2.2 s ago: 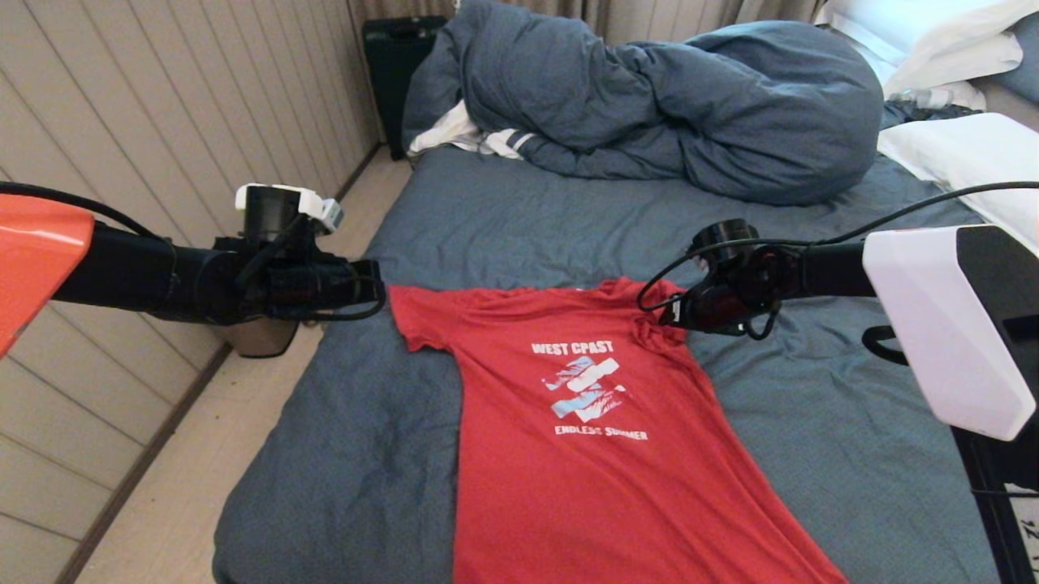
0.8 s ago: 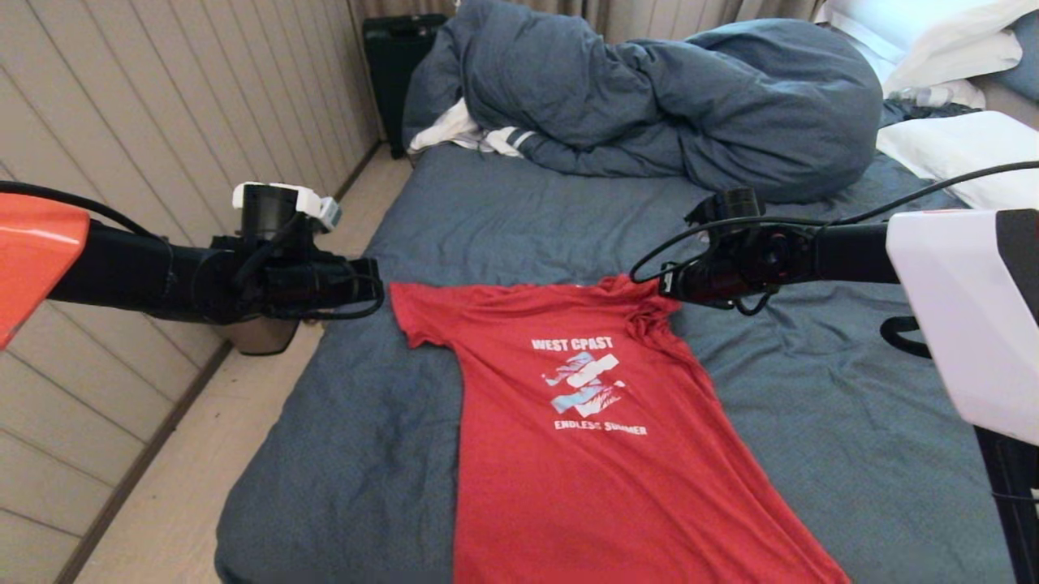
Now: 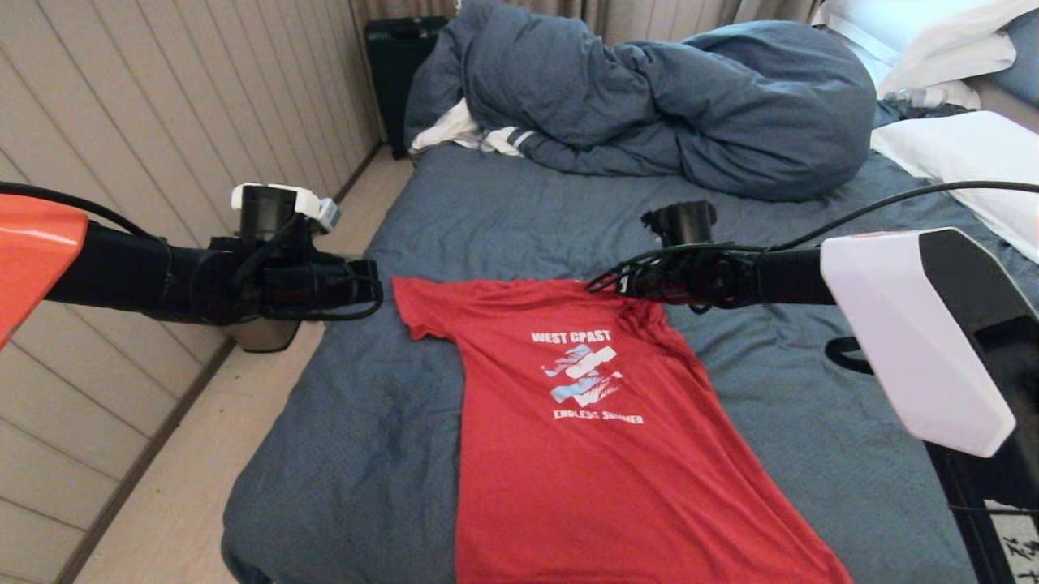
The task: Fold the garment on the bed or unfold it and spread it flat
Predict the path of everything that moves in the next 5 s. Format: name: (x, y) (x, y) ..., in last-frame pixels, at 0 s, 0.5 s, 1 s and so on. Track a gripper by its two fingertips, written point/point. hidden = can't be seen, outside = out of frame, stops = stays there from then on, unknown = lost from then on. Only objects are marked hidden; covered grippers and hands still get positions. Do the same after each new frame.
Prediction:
robot's left gripper: (378, 286)/(379, 286) (378, 290)/(379, 290) (376, 286)/(377, 286) (371, 277)/(371, 277) (384, 274)/(385, 274) (396, 302)/(402, 301) (388, 314)/(421, 307) (389, 323)/(427, 316) (423, 318)/(424, 318) (433, 304)/(434, 304) (462, 302)/(463, 302)
robot's right gripper: (622, 283)/(624, 284) (604, 291)/(606, 291) (594, 281)/(627, 284) (610, 262)/(643, 265) (689, 269)/(691, 269) (707, 270)/(708, 271) (711, 278)/(713, 279) (707, 276)/(709, 277) (707, 279)/(709, 279) (712, 281)/(714, 281) (718, 282)/(720, 282)

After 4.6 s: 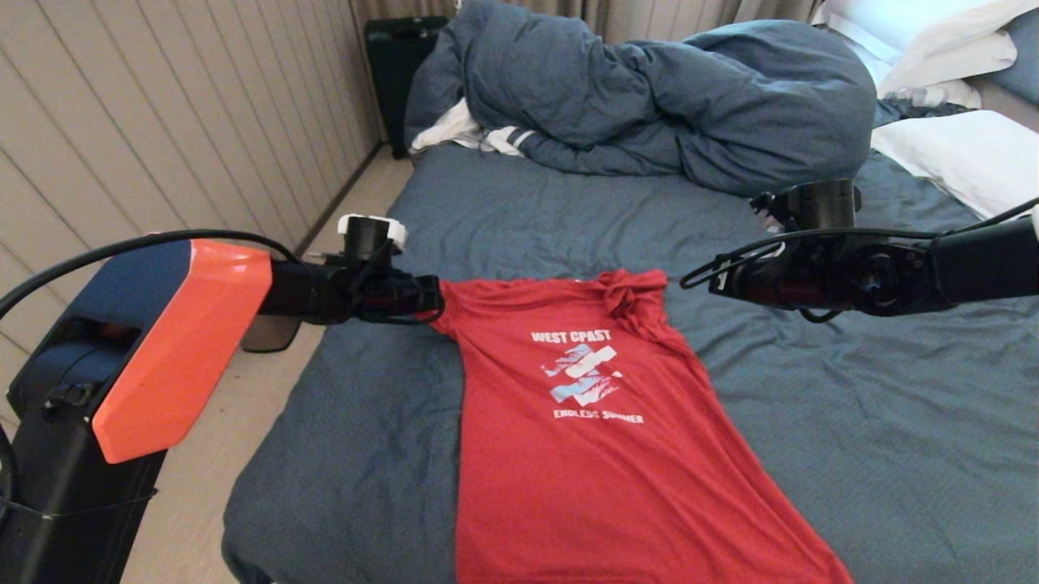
robot's left gripper: (436, 299)/(437, 298) (471, 306)/(472, 306) (494, 328)/(495, 328) (481, 319)/(513, 322) (438, 279)/(487, 277) (472, 305)/(527, 307) (510, 331)/(569, 340) (471, 285)/(532, 284) (425, 292)/(466, 285) (447, 303)/(448, 302) (432, 313)/(464, 305)

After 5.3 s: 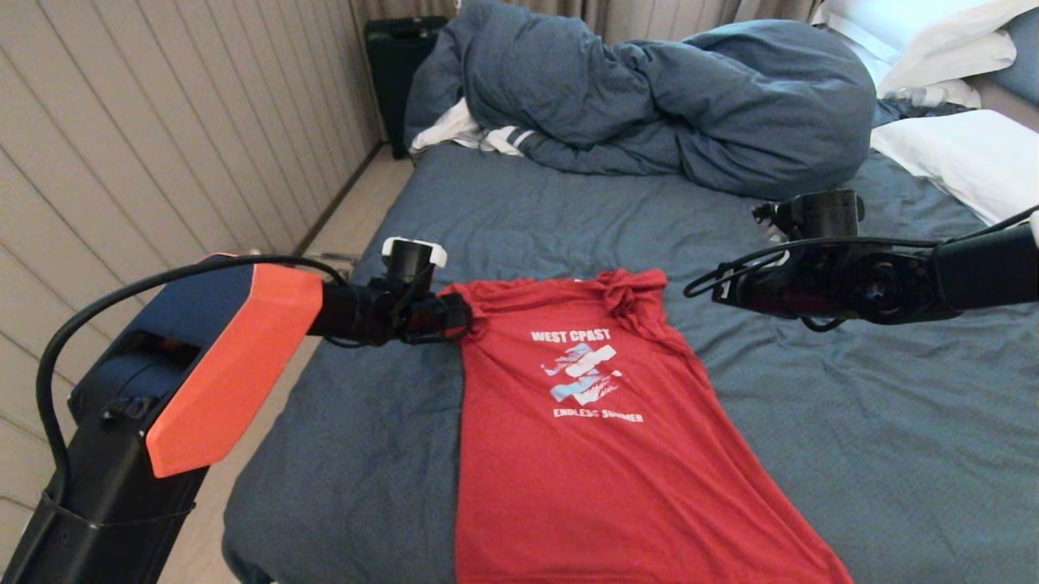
robot's left gripper: (429, 319)/(470, 310) (436, 320)/(465, 313) (455, 297)/(456, 297) (456, 291)/(458, 291) (471, 311)/(473, 311) (458, 308)/(480, 309) (442, 289)/(487, 289) (447, 293)/(469, 293) (457, 295)/(458, 295) (443, 301)/(464, 299) (430, 307)/(474, 301)

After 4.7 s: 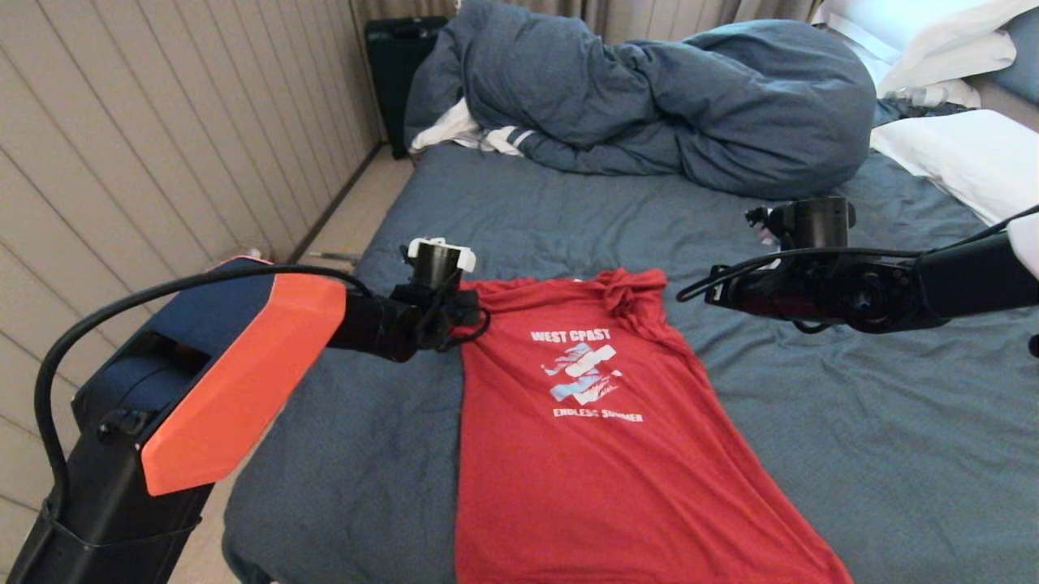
robot's left gripper: (436, 304)/(467, 300) (429, 309)/(476, 302) (449, 308)/(459, 307) (452, 296)/(453, 296) (462, 264)/(463, 264) (493, 284)/(494, 284) (506, 298)/(508, 298) (497, 281)/(533, 290) (442, 261)/(484, 267) (471, 301)/(472, 301) (487, 308)/(488, 308)
robot's right gripper: (707, 290)/(709, 291) (705, 293)/(708, 293) (703, 296)/(705, 296) (702, 296)/(704, 296) (703, 296)/(705, 296) (702, 296)/(704, 297) (702, 297)/(704, 297) (702, 297)/(704, 297) (699, 298)/(701, 299) (677, 306)/(679, 306) (603, 338)/(605, 338)

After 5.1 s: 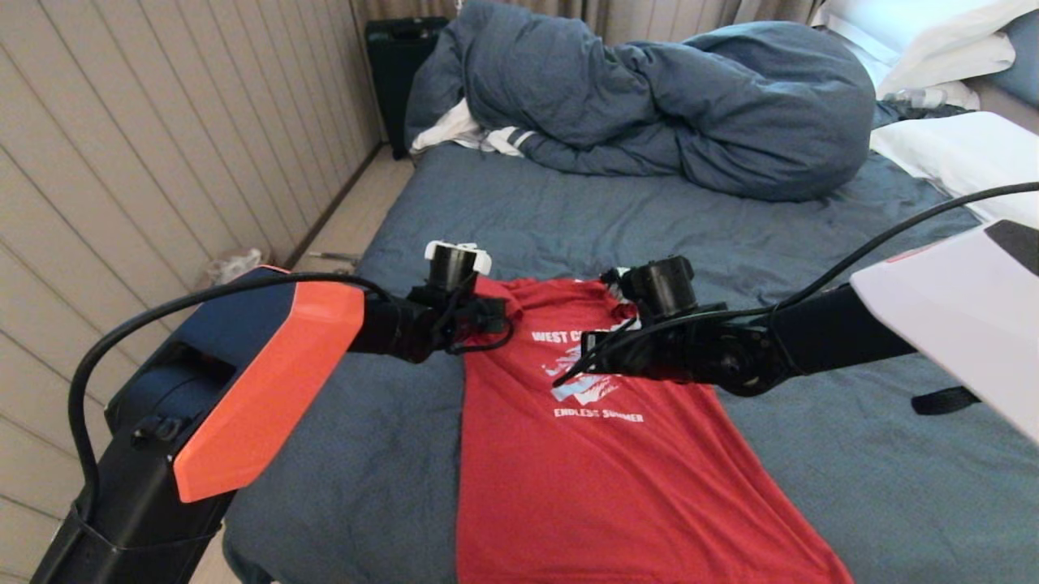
robot's left gripper: (487, 310)/(488, 310) (479, 304)/(480, 304) (477, 286)/(478, 286) (461, 303)/(462, 303) (429, 387)/(430, 387) (437, 450)/(438, 450) (443, 477)/(477, 479) (431, 498)/(488, 504) (430, 495)/(497, 505) (449, 507)/(520, 524) (474, 511)/(497, 517)
robot's right gripper: (584, 352)/(586, 352) (556, 397)/(558, 397) (559, 398)/(561, 398) (589, 380)/(591, 380) (706, 397)/(708, 398) (754, 437)/(756, 437) (747, 452)/(776, 457) (736, 450)/(790, 460) (733, 445)/(794, 458) stops

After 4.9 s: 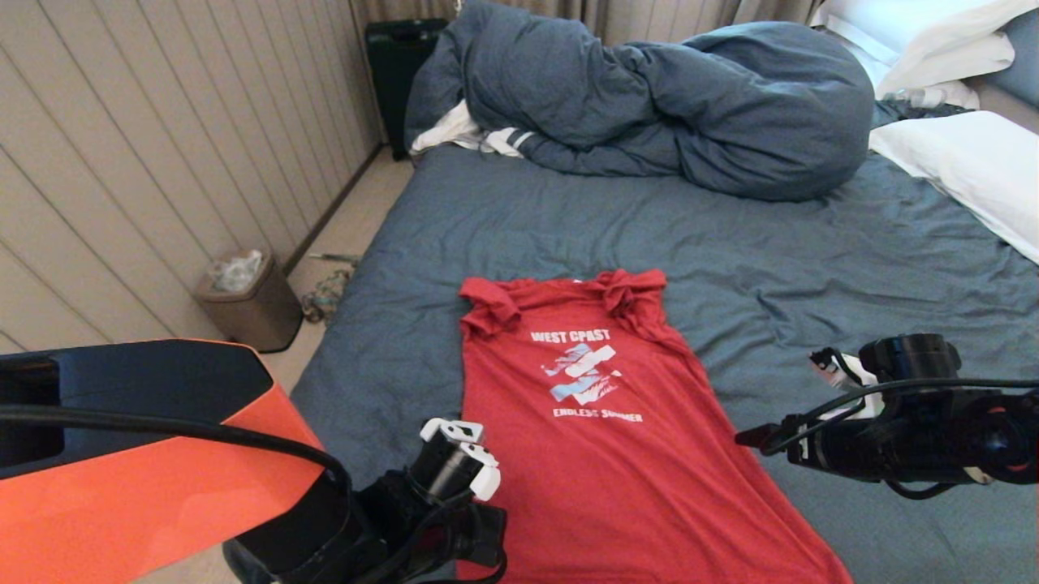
red printed T-shirt: (606, 444) (606, 444) (606, 444) (606, 444) (606, 444) (606, 445) (606, 448) (604, 452) (603, 457) (602, 462) (601, 469)
robot's left gripper: (467, 511)/(503, 520) (489, 503)/(490, 503) (489, 500)/(490, 500) (489, 499)/(490, 500) (489, 498)/(491, 498) (485, 501)/(486, 501) (461, 518)/(462, 518) (447, 531)/(448, 531) (439, 558)/(440, 559) (436, 582)/(437, 582) outside
robot's right gripper: (734, 442)/(799, 457) (729, 454)/(794, 468) (729, 486)/(795, 497) (721, 489)/(785, 498) (740, 497)/(768, 501) (758, 508)/(760, 508) (779, 535)/(781, 536) (799, 557)/(801, 558) (809, 580)/(811, 580) outside outside

